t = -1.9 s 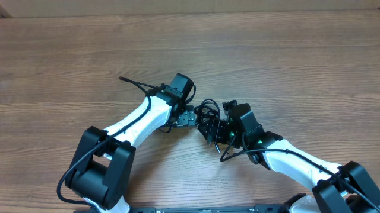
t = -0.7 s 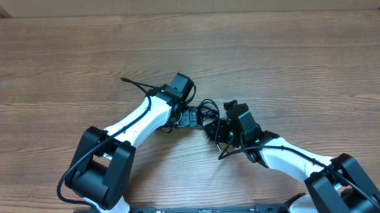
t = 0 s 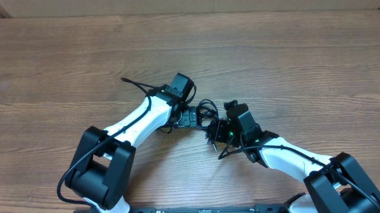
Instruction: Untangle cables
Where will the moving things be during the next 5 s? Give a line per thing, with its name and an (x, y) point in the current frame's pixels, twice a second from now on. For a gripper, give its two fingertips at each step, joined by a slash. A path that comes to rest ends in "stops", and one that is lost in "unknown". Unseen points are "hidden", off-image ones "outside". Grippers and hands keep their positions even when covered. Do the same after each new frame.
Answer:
robot's left gripper: (163, 124)/(190, 121) (164, 126)/(191, 124) (167, 127)/(194, 126) (167, 132)/(194, 129) (181, 134)/(207, 129) (166, 131)/(194, 125) (165, 130)/(193, 124) (168, 132)/(196, 124) (168, 133)/(195, 125) (166, 134)/(194, 126) (160, 127)/(188, 120)
robot's right gripper: (210, 128)/(210, 128) (213, 124)/(213, 124) (209, 119)/(209, 119) (207, 117)/(207, 117) (213, 103)/(213, 103) (218, 107)/(221, 109) (221, 106)/(235, 112) (222, 105)/(236, 111) (215, 113)/(228, 118) (207, 127)/(213, 129) (208, 123)/(214, 125)

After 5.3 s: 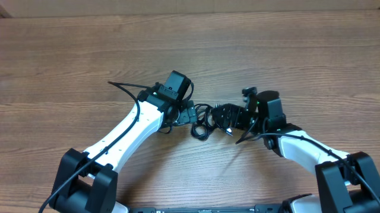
tangled black cable bundle: (205, 121) (202, 121) (200, 121) (200, 121) (199, 121) (199, 121) (198, 121) (198, 119) (199, 125) (202, 129) (202, 128)
robot's left gripper: (163, 123)/(190, 116) (164, 122)/(191, 115) (161, 123)/(189, 116) (158, 125)/(186, 119) (158, 125)/(186, 118) (160, 123)/(187, 115) (160, 122)/(187, 113) (160, 121)/(187, 115) (166, 131)/(193, 125) (172, 131)/(199, 132) (171, 124)/(198, 131)
robot's right gripper: (213, 111)/(230, 116) (208, 117)/(227, 121) (200, 128)/(218, 131) (204, 126)/(221, 127) (204, 124)/(220, 123) (198, 131)/(213, 129) (199, 133)/(210, 131) (203, 130)/(203, 130) (211, 111)/(211, 111) (218, 116)/(219, 116) (221, 121)/(225, 121)

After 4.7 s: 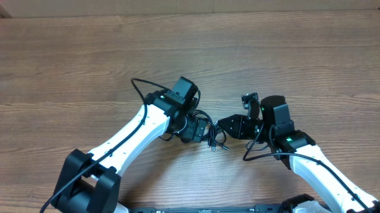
tangled black cable bundle: (202, 129) (201, 128) (200, 127) (188, 105) (186, 104) (183, 99) (186, 99) stops
robot's left gripper: (173, 129)/(200, 135) (175, 123)/(199, 128) (190, 124)/(191, 124) (178, 101)/(179, 101) (174, 101)/(176, 101) (168, 97)/(169, 97) (171, 98)/(173, 98) stops
robot's right gripper: (220, 123)/(223, 123) (221, 120)/(225, 121) (220, 121)/(225, 121) (209, 112)/(212, 112) (208, 102)/(209, 103) (219, 98)/(222, 102) (219, 98)/(222, 102) (216, 97)/(219, 100) (220, 98)/(222, 102) (216, 100)/(219, 103) (216, 100)/(219, 103)

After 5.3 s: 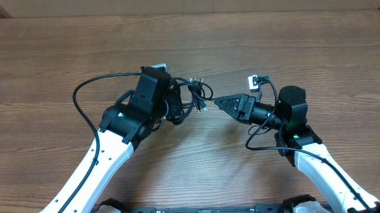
robot's left gripper: (174, 98)/(175, 97) (174, 98)/(175, 97) (174, 98)/(175, 98) (175, 98)/(176, 98) (177, 98)/(178, 98) (178, 100)/(180, 100) (178, 100)/(179, 99) (177, 99)/(178, 99) (175, 98)/(176, 98) (182, 98)/(183, 98) (177, 98)/(178, 98)
robot's right gripper: (216, 101)/(219, 104) (217, 98)/(220, 101) (216, 98)/(220, 100) (211, 99)/(214, 100) (209, 100)/(211, 101) (210, 100)/(213, 102) (219, 99)/(221, 100) (218, 103)/(220, 104) stops

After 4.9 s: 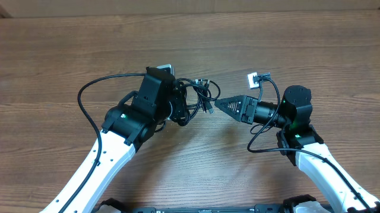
tangled black cable bundle: (194, 100) (189, 99) (190, 100) (190, 100) (190, 100) (191, 100) (193, 100) (195, 100) (197, 98) (202, 101) (194, 98)
robot's left gripper: (179, 98)/(180, 98) (174, 98)/(175, 97) (176, 99)/(177, 98) (176, 99)/(177, 98) (176, 99)/(177, 98) (176, 98)/(178, 98) (179, 99)/(180, 99) (182, 99)/(183, 99) (186, 97)/(187, 97) (191, 101)/(192, 100) (185, 100)/(186, 100)
robot's right gripper: (216, 103)/(218, 103) (217, 102)/(218, 102) (217, 102)/(218, 102) (217, 102)/(218, 102) (217, 102)/(219, 102) (217, 101)/(219, 101) (217, 100)/(219, 101) (215, 101)/(217, 101) (211, 101)/(213, 101) (211, 97)/(213, 97) (214, 97)/(216, 98)

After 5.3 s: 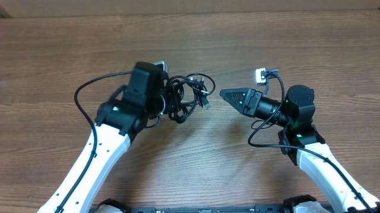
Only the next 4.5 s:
tangled black cable bundle: (188, 96) (197, 98) (206, 102) (214, 107) (214, 107) (208, 105) (198, 98) (204, 98) (210, 99) (213, 89)
robot's left gripper: (178, 96)/(179, 96) (189, 99)/(190, 99) (197, 103)/(198, 103) (208, 109)/(208, 109) (208, 109)/(208, 109) (196, 103)/(197, 102) (189, 98)/(190, 98) (190, 105)/(191, 105) (202, 96)/(203, 97) (208, 84)/(209, 84)
robot's right gripper: (222, 93)/(224, 94) (221, 92)/(224, 90) (222, 88)/(225, 84) (230, 79)/(233, 79) (237, 81)/(242, 84) (251, 86)/(252, 87) (242, 87)/(245, 89) (233, 94)/(235, 93) (231, 101)/(232, 99) (207, 123)/(208, 120)

